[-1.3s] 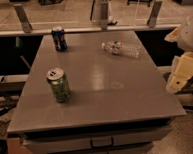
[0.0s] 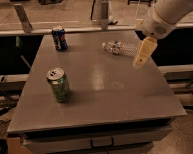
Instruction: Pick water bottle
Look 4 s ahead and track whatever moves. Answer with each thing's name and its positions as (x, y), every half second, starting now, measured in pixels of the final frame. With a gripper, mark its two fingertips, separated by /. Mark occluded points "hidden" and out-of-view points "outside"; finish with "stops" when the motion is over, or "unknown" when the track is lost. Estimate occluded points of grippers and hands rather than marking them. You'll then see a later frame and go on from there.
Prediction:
clear plastic water bottle: (122, 49) (122, 49) (122, 49) (122, 49) (122, 49) (122, 49) (120, 48) (118, 44) (116, 35)
robot gripper: (137, 66)/(136, 28) (124, 59)/(128, 27) (118, 56)/(123, 29) (116, 56)/(121, 32) (117, 56)/(121, 38) (118, 56)/(120, 43) (116, 55)/(119, 44) (114, 50)/(116, 39) (111, 42)/(114, 29)

